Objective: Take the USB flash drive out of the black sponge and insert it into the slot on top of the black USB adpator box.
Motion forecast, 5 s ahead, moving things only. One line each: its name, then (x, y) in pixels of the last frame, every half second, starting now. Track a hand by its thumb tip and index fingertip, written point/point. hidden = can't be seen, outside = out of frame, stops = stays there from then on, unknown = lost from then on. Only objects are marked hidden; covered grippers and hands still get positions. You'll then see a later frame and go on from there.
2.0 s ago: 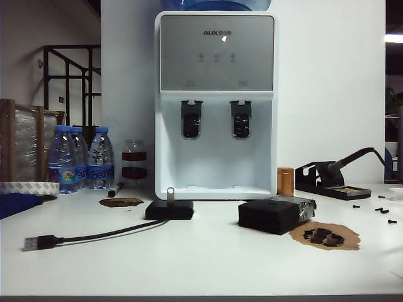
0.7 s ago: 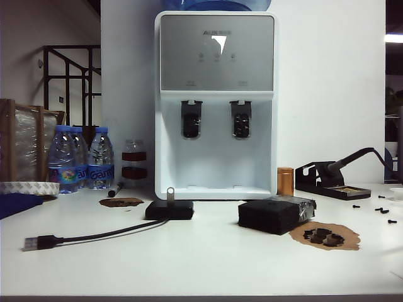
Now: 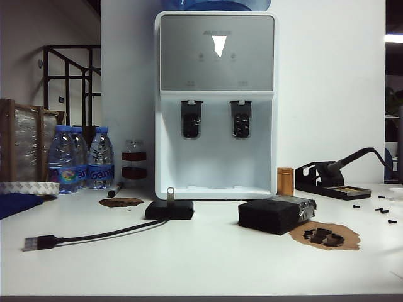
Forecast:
human hand: outside outside outside outside outside outside outside outside (331, 94)/(323, 87) (190, 180)/(187, 170) (171, 190)/(173, 188)

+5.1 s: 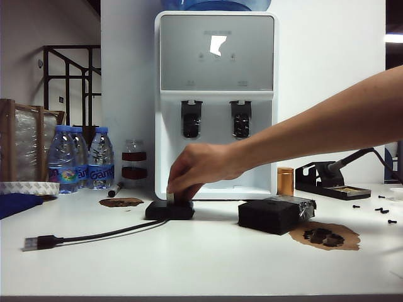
silver USB flash drive: (171, 197) (238, 189) (264, 191) (266, 198) (265, 198) (267, 198) (273, 197) (263, 198) (264, 198) (267, 197) (268, 197)
black sponge block with tape: (276, 215) (276, 215) (275, 214) (275, 214) (275, 214) (275, 214) (275, 216) (261, 215) (263, 215) (265, 214) (261, 214)
human hand: (169, 191)/(171, 191) (234, 182)/(232, 178) (257, 183)/(260, 180) (264, 194)/(261, 190) (273, 195)/(253, 191) (290, 206)/(244, 190) (304, 215)/(248, 202) (289, 213)/(234, 202) (288, 205)/(233, 198) (287, 205)/(235, 201) (276, 190)/(235, 180)

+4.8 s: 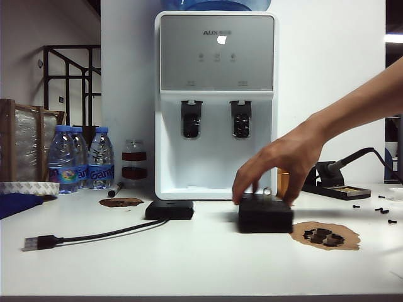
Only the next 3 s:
silver USB flash drive: (268, 197) (262, 198) (264, 198) (283, 197) stops
black sponge block with tape: (266, 213) (256, 216) (257, 216) (264, 215) stops
human hand: (286, 206)/(236, 203) (278, 201)/(233, 182) (295, 217)/(229, 190) (304, 215)/(231, 184) (312, 200)/(267, 169) (348, 178)/(297, 152) outside

